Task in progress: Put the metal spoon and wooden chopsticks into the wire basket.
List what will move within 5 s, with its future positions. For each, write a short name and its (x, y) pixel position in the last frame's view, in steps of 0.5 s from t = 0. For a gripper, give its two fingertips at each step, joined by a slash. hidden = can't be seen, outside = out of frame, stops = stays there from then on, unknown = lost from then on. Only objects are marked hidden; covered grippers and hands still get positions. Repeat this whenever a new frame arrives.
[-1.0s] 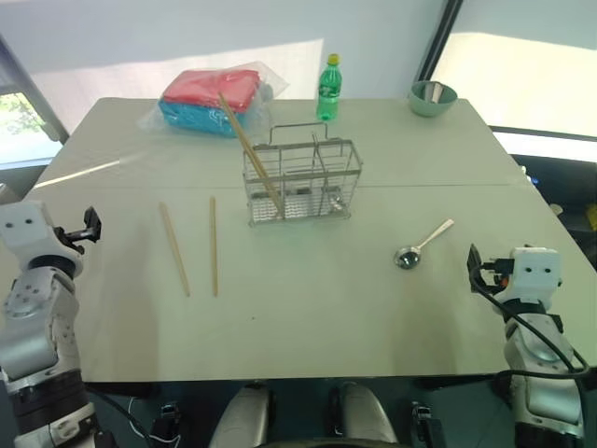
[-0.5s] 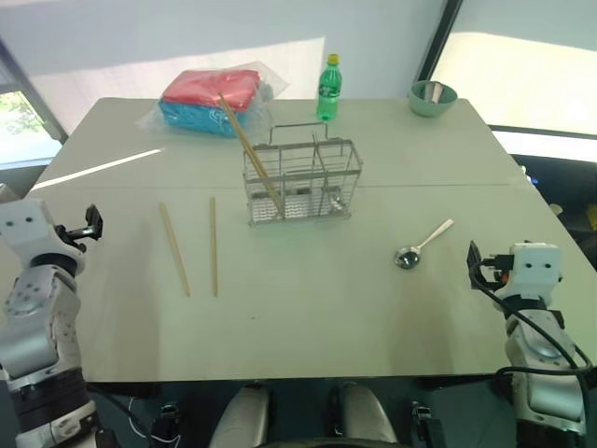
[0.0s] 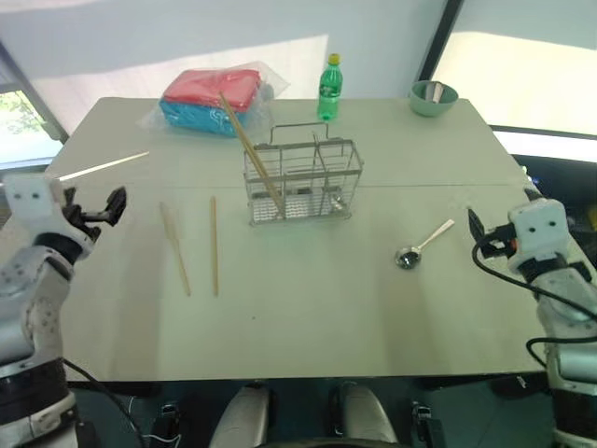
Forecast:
metal spoon: (423, 245) (418, 242) (417, 241) (414, 240) (401, 226) (379, 165) (332, 91) (327, 153) (321, 163) (327, 165) (328, 165)
left gripper: (74, 187)/(124, 187) (218, 195)/(244, 226) (261, 201)/(280, 240) (262, 196)/(282, 238) (255, 187)/(277, 225) (237, 158)/(263, 194) (234, 145)/(262, 182) (218, 130)/(250, 165) (155, 111)/(196, 131) (120, 191)/(155, 191) (148, 211)/(184, 210)
right gripper: (468, 207)/(524, 189) (421, 201)/(437, 234) (405, 221)/(428, 251) (405, 235)/(418, 245) (395, 226)/(399, 231) (378, 160)/(378, 166) (332, 80)/(330, 85) (338, 120)/(333, 128) (380, 88)/(367, 104) (359, 192)/(352, 213) (358, 224)/(351, 243)

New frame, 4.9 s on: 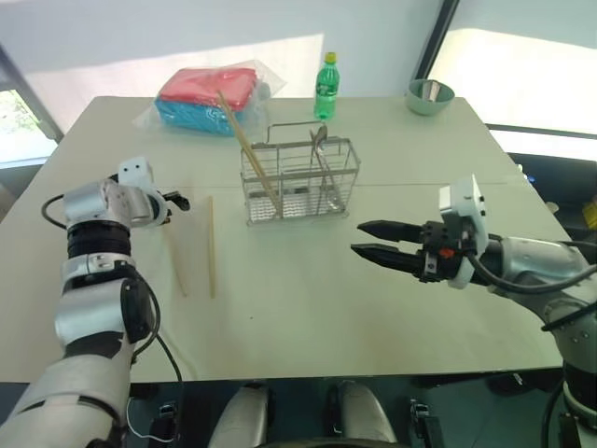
metal spoon: (327, 165) (331, 166) (332, 166) (334, 166) (336, 166) (335, 166) (337, 166) (338, 166) (336, 165) (340, 166) (333, 166)
wooden chopstick: (172, 249) (172, 250) (131, 134) (223, 72) (271, 131) (265, 151) (266, 153) (267, 152) (264, 151) (269, 151) (262, 153)
wooden chopstick: (212, 246) (214, 246) (215, 245) (216, 245) (218, 245) (216, 246) (218, 246) (219, 246) (206, 237) (177, 54) (243, 69)
left gripper: (145, 210)/(187, 208) (159, 215)/(172, 215) (106, 92)/(113, 92) (207, 29)/(215, 29) (249, 67)/(279, 69) (159, 16)/(201, 16) (138, 103)/(183, 100) (185, 193)/(220, 192) (198, 205)/(210, 205) (153, 41)/(160, 41) (233, 32)/(240, 32)
right gripper: (356, 226)/(350, 245) (366, 217)/(358, 235) (368, 213)/(359, 231) (370, 223)/(360, 240) (381, 217)/(369, 232) (380, 209)/(368, 222) (374, 214)/(363, 227) (372, 222)/(360, 235) (371, 222)/(360, 235) (371, 220)/(360, 234) (375, 223)/(364, 236)

